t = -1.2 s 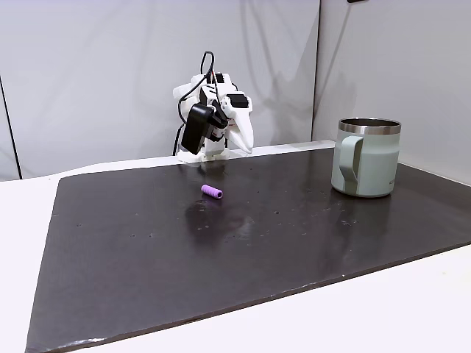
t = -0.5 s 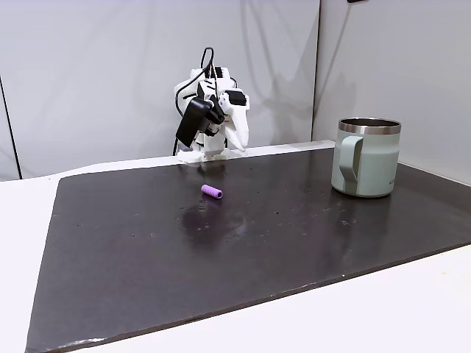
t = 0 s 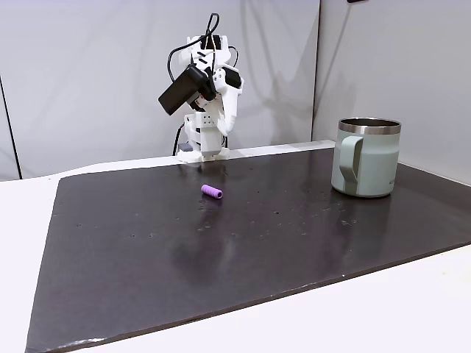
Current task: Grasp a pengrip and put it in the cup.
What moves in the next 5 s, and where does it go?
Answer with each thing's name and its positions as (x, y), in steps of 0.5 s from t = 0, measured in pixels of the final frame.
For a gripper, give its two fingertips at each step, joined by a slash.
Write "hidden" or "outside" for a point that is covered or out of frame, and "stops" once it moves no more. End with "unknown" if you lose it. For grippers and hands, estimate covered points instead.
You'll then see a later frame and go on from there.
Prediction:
purple pen grip: (212, 192) (212, 192) (212, 192) (212, 192) (212, 192) (213, 192) (221, 190) (212, 179) (230, 134) (284, 98) (336, 84)
white robot gripper: (225, 135)/(229, 132) (210, 147)/(223, 144) (196, 158)/(220, 156) (183, 168)/(219, 167) (188, 190)/(224, 188) (204, 197)/(237, 194) (211, 194)/(231, 193) (205, 182)/(218, 180) (224, 138)/(237, 134) (278, 103)/(291, 98) (331, 89)/(344, 84)

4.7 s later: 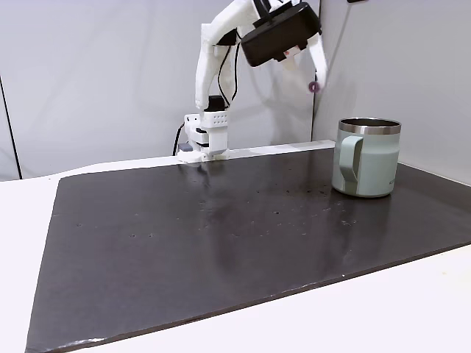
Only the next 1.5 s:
purple pen grip: (313, 88) (352, 82) hidden hidden
white robot gripper: (308, 93)/(320, 88) (346, 87)/(359, 82) (355, 92)/(374, 83) (364, 98)/(389, 85)

